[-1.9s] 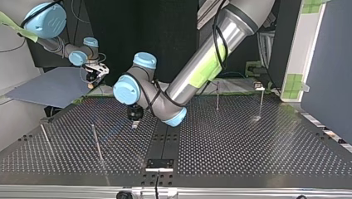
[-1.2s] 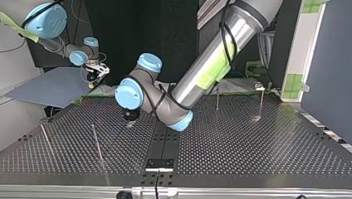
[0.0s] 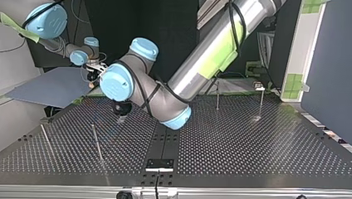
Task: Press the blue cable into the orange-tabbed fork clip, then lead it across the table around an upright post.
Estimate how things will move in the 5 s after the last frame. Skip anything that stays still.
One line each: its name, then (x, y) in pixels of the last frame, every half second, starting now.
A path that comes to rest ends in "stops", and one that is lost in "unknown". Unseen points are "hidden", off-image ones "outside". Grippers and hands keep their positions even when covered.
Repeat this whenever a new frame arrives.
robot's left gripper: (117, 116) (107, 119) (103, 118) (103, 119) (105, 118) (114, 122) (120, 124) (120, 124) (120, 124) (118, 122) (115, 123)

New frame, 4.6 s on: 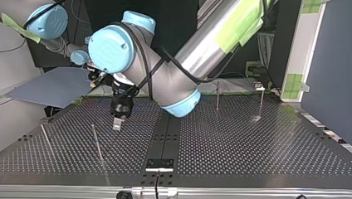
blue cable: (127, 116) (128, 115) (130, 114) (133, 112) (137, 108) (139, 106) stops
robot's left gripper: (119, 123) (115, 124) (120, 123) (134, 117) (147, 106) (157, 99) (165, 91) (172, 81) (181, 73) (195, 63) (203, 50)

